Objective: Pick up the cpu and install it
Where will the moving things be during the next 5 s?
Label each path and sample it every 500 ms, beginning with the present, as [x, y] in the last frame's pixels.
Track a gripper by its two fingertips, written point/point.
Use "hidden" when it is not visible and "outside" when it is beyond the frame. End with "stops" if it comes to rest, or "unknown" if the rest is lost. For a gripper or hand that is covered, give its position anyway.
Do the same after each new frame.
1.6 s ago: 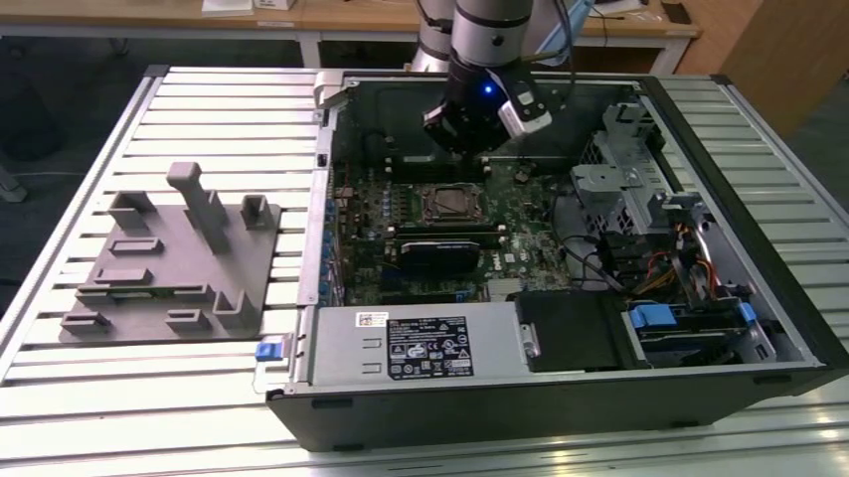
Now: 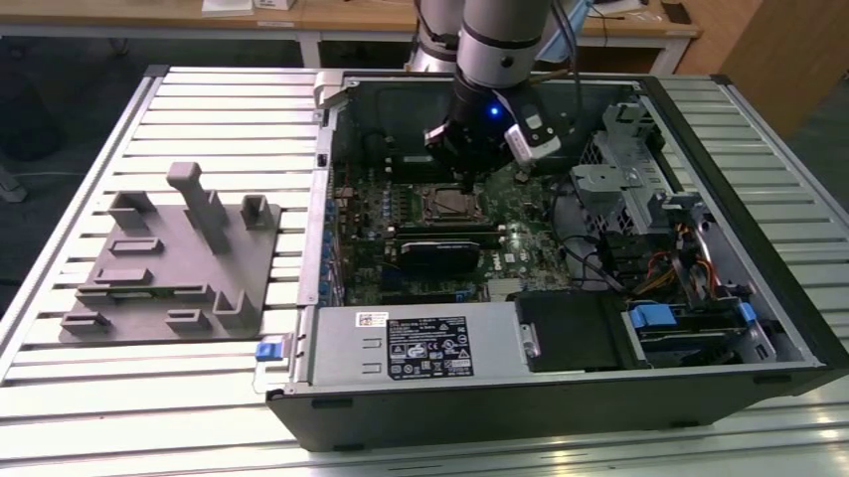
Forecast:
gripper: [463, 197]/[463, 197] [464, 203]/[464, 203] [461, 206]/[460, 206] [459, 212]/[459, 212] [448, 214]/[447, 214] [443, 218]/[443, 218] [443, 219]/[442, 219] [441, 220]/[441, 220] [439, 221]/[438, 221] stops

